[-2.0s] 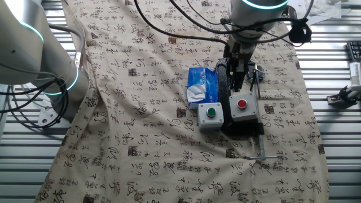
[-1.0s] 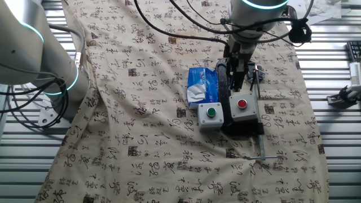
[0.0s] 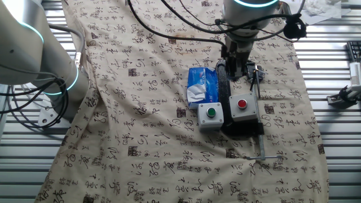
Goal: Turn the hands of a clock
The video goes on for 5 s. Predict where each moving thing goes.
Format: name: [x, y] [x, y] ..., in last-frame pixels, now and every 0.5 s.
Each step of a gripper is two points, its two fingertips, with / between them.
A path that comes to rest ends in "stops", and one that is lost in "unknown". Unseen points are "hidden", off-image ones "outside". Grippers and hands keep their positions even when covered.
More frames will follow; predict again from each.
gripper: [230, 67]/[232, 79] [229, 72]/[229, 72] [229, 71]/[229, 71] [229, 71]/[229, 71] [229, 71]/[229, 71] [229, 70]/[229, 70] [232, 65]/[232, 65] [232, 60]/[232, 60] stops

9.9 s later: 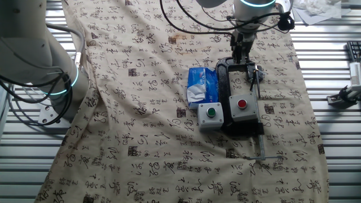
gripper: [236, 61]/[236, 61] [237, 62]/[237, 62] [239, 60]/[239, 60] [240, 60]/[240, 60] [242, 58]/[242, 58] [244, 58]/[244, 58] [246, 56]/[246, 56] [247, 55]/[247, 55] [248, 54]/[248, 54] stops

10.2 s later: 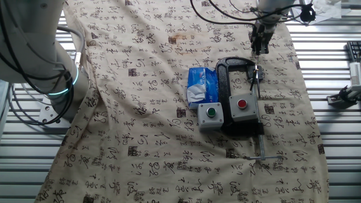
thin clock second hand: [258, 60] [260, 61] [261, 61] [262, 62] [263, 62] [264, 64] [265, 65] [266, 66] [267, 67] stops
gripper: [254, 53]/[254, 53] [257, 53]/[257, 53] [259, 54]/[259, 54] [262, 55]/[262, 55] [265, 56]/[265, 56] [267, 57]/[267, 57] [269, 60]/[269, 60] [272, 62]/[272, 62] [273, 64]/[273, 64] [275, 67]/[275, 67] [275, 68]/[275, 68]

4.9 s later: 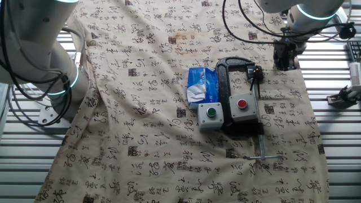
thin clock second hand: [267, 69] [267, 70] [267, 71] [267, 73] [267, 73] [266, 75] [266, 76] [265, 77] [264, 78] stops
gripper: [275, 68]/[275, 68] [276, 69]/[276, 69] [277, 72]/[277, 72] [277, 73]/[277, 73] [276, 74]/[276, 74] [275, 77]/[275, 77] [274, 80]/[274, 80] [272, 82]/[272, 82] [271, 84]/[271, 84] [269, 84]/[269, 84] [266, 86]/[266, 86]

